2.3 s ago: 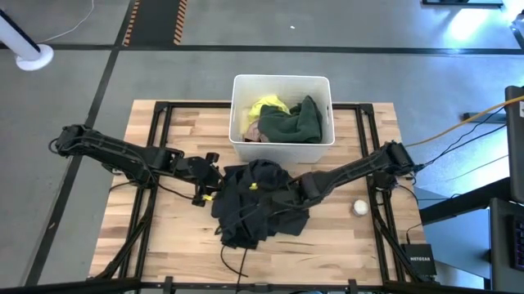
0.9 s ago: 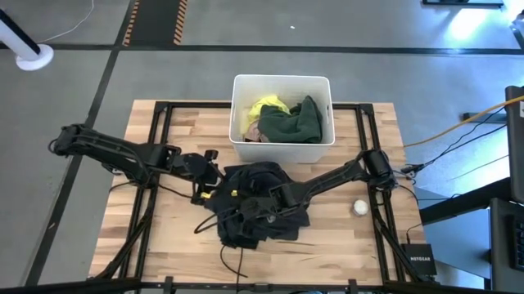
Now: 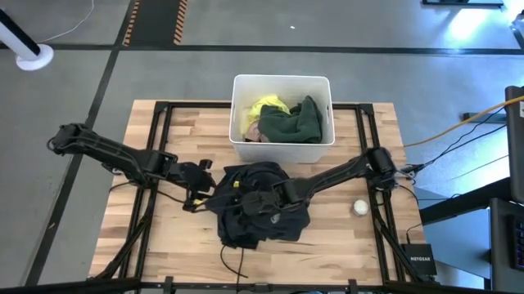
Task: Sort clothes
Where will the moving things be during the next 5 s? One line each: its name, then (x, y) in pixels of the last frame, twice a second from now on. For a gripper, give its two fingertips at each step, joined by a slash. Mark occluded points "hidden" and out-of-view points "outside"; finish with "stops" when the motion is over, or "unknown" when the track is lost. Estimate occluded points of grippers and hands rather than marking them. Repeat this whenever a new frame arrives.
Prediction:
dark drawstring shorts: (259, 201) (260, 201) (261, 201) (261, 201) (260, 201) (263, 194) (267, 169) (273, 106) (290, 81) (285, 108) (286, 115)
robot's left gripper: (218, 190)/(215, 198) (227, 199)/(224, 207) (236, 202)/(232, 210) (238, 196)/(234, 205) (245, 187)/(242, 196) (235, 175)/(233, 184) (213, 159)/(212, 169) (210, 153)/(209, 163) (209, 148)/(209, 158) stops
robot's right gripper: (227, 213)/(232, 203) (223, 203)/(230, 195) (224, 199)/(230, 191) (230, 194)/(233, 190) (242, 184)/(242, 183) (258, 172)/(259, 171) (266, 145)/(267, 144) (298, 73)/(299, 73) (301, 44)/(302, 44) (297, 79)/(298, 79) (275, 98)/(279, 96)

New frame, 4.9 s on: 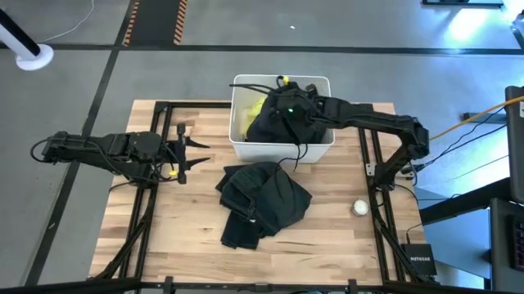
dark blue jeans: (261, 203) (261, 203) (261, 203) (261, 203) (261, 203) (263, 203) (285, 217) stops
robot's left gripper: (210, 147)/(210, 157) (210, 151)/(210, 160) (210, 151)/(209, 161) (209, 153)/(208, 162) (215, 155)/(214, 165) (219, 158)/(218, 168) stops
robot's right gripper: (279, 97)/(282, 96) (273, 95)/(282, 89) (261, 122)/(269, 113) (259, 211)/(265, 200) (253, 217)/(258, 207) (248, 218)/(251, 208) (280, 232)/(286, 221) (274, 223)/(280, 212) (274, 224)/(279, 213) (277, 231)/(282, 220) (284, 257)/(288, 245)

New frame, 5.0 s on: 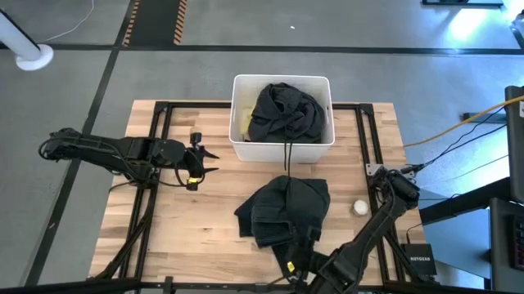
dark blue jeans: (285, 217) (285, 217) (285, 217) (285, 217) (285, 215) (284, 214) (284, 214) (284, 214) (285, 211) (287, 203) (289, 194)
robot's right gripper: (284, 257)/(288, 245) (267, 260)/(270, 248) (276, 248)/(276, 236) (279, 250)/(277, 240) (276, 232)/(276, 223) (268, 226)/(271, 217) (272, 248)/(273, 236) (272, 241)/(273, 229) (275, 232)/(275, 222) (273, 220)/(272, 211) (275, 208)/(274, 200)

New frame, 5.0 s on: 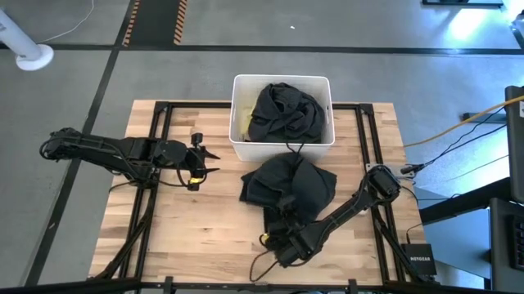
dark blue jeans: (289, 194) (289, 193) (291, 189) (292, 189) (277, 196) (263, 188) (265, 168) (267, 148) (267, 148) (265, 158) (266, 155)
robot's left gripper: (220, 159)/(219, 168) (220, 159)/(219, 168) (220, 158)/(220, 168) (220, 159)/(220, 168) (220, 159)/(220, 168) (220, 159)/(220, 168) (219, 169)/(217, 178) stops
robot's right gripper: (275, 208)/(274, 200) (277, 201)/(277, 192) (279, 194)/(282, 185) (286, 185)/(287, 184) (274, 190)/(275, 189) (270, 172)/(271, 171) (269, 124)/(270, 123) (285, 36)/(286, 35) (279, 73)/(281, 72) (271, 88)/(279, 84) (261, 110)/(270, 100)

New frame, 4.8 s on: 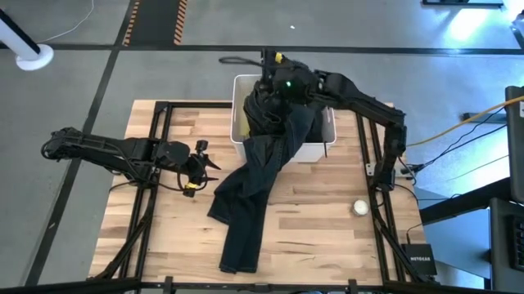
dark blue jeans: (265, 155) (266, 154) (266, 154) (266, 154) (267, 155) (270, 138) (271, 114) (278, 96) (285, 97) stops
robot's left gripper: (220, 170)/(218, 178) (215, 173)/(212, 182) (218, 177)/(216, 185) (235, 179)/(233, 186) (247, 193)/(245, 201) (245, 172)/(244, 182) (236, 114)/(240, 124) (257, 63)/(263, 72) (260, 39)/(266, 47) (260, 79)/(264, 87) (275, 133)/(272, 141)
robot's right gripper: (264, 87)/(274, 80) (265, 172)/(271, 159) (278, 207)/(284, 197) (275, 191)/(279, 181) (248, 190)/(253, 179) (236, 164)/(244, 153) (245, 106)/(256, 96) (282, 56)/(295, 46) (291, 56)/(302, 46) (293, 71)/(302, 62) (295, 70)/(304, 61)

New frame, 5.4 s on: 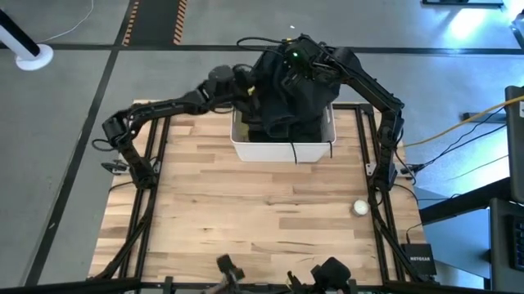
dark blue jeans: (289, 95) (282, 100) (276, 105) (272, 109) stops
robot's left gripper: (267, 84)/(271, 91) (261, 112)/(262, 119) (242, 92)/(244, 101) (234, 102)/(237, 110) (227, 97)/(230, 106) (215, 116)/(218, 124) (210, 131)/(211, 139) (210, 141)/(211, 148) (208, 147)/(208, 154) (206, 149)/(206, 156) (205, 158)/(205, 158)
robot's right gripper: (294, 71)/(303, 62) (282, 81)/(290, 72) (270, 103)/(277, 95) (264, 111)/(270, 103) (268, 105)/(273, 94) (278, 115)/(282, 103) (299, 137)/(302, 124) (315, 170)/(315, 161) (316, 175)/(316, 175) (317, 169)/(318, 167) (317, 166)/(318, 164)

